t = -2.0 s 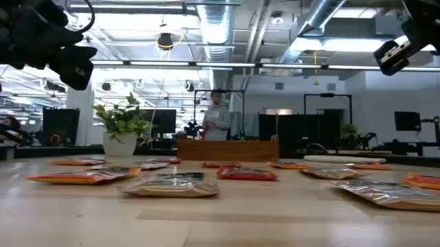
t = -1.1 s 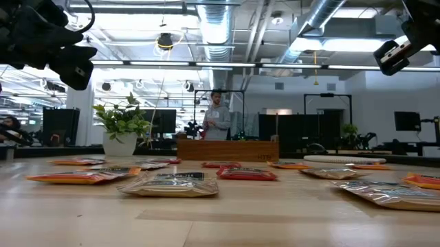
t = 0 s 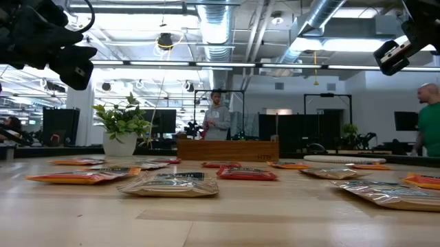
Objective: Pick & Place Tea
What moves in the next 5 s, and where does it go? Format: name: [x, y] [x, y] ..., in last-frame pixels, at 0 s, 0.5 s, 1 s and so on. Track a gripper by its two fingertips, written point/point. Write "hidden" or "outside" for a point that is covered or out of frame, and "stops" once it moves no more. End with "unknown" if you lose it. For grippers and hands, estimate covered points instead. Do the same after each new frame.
orange tea packet: [368, 166] [368, 166] [368, 166] [368, 166] [368, 166] [368, 166] [368, 166] [368, 166] [368, 166] [367, 165] [359, 158]
robot's left gripper: [93, 53]/[81, 41] [93, 53]/[81, 41] [94, 45]/[82, 30] [94, 44]/[83, 28] [101, 49]/[93, 34] stops
robot's right gripper: [408, 1]/[408, 1] [408, 1]/[408, 1] [402, 4]/[402, 4] [384, 14]/[384, 14] [367, 26]/[367, 26] [388, 89]/[388, 89] [380, 116]/[379, 118] [372, 145]/[373, 144] [375, 166]/[377, 164] [375, 169]/[376, 167] [369, 163]/[369, 163]

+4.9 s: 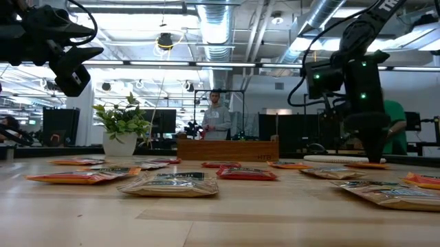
orange tea packet: [367, 165] [325, 130] [281, 103] [256, 102] [257, 120] [257, 128] [256, 130] [258, 137] [258, 143] stops
robot's right gripper: [375, 167]/[375, 166] [347, 135]/[347, 135] [285, 76]/[285, 76] [264, 101]/[264, 101] [263, 109]/[263, 109] [265, 119]/[265, 119] [265, 119]/[265, 119] [268, 129]/[268, 129] [267, 130]/[267, 130] [266, 132]/[265, 131] [267, 126]/[266, 122]

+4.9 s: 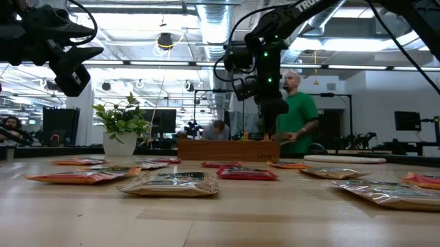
orange tea packet: [289, 165] [289, 165] [289, 165] [289, 165] [289, 165] [290, 165] [291, 165] [287, 155] [260, 116] [258, 115] [258, 123]
robot's right gripper: [268, 129]/[266, 125] [288, 108]/[285, 107] [295, 115]/[291, 117] [288, 138]/[285, 138] [289, 146]/[287, 146] [297, 171]/[295, 170] [291, 164]/[290, 164] [294, 151]/[294, 151] [262, 97]/[262, 97] [263, 104]/[263, 104] [261, 120]/[261, 120]

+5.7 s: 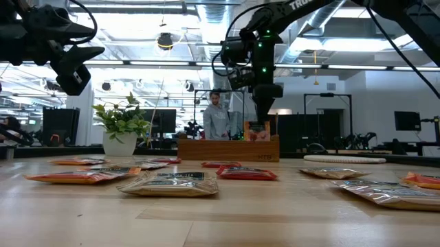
orange tea packet: [257, 135] [257, 141] [256, 146] stops
robot's right gripper: [260, 123]/[260, 123] [267, 117]/[266, 116] [326, 65]/[322, 68] [403, 97]/[398, 101] outside outside [439, 149]/[437, 153] outside outside outside outside

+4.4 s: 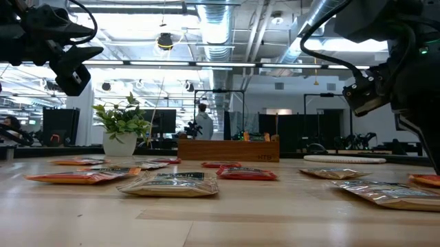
orange tea packet: [432, 180] [434, 181] [433, 170] [391, 133] [323, 103] [271, 104] [252, 117] [256, 120] [257, 122] [258, 127] [259, 131]
robot's right gripper: outside outside outside [414, 111]/[414, 111] [312, 81]/[312, 81] [274, 90]/[274, 90] [253, 105]/[253, 105] [259, 107]/[259, 107] [257, 109]/[257, 109] [260, 117]/[260, 117] [260, 117]/[260, 117]

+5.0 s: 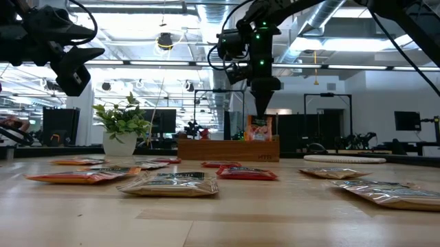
orange tea packet: [259, 130] [259, 145] stops
robot's left gripper: [103, 50]/[95, 36] [103, 50]/[95, 36] [103, 50]/[95, 36] [102, 51]/[95, 36] [102, 52]/[94, 37] [103, 53]/[95, 38] [106, 56]/[100, 41] [107, 57]/[102, 43] [113, 64]/[110, 51] [108, 100]/[109, 94] [103, 114]/[103, 113]
robot's right gripper: [260, 117]/[260, 117] [259, 117]/[259, 117] [273, 114]/[272, 113] [297, 46]/[296, 48] [419, 46]/[415, 49] outside outside outside [363, 119]/[357, 128] [341, 108]/[337, 119] [341, 108]/[337, 119]

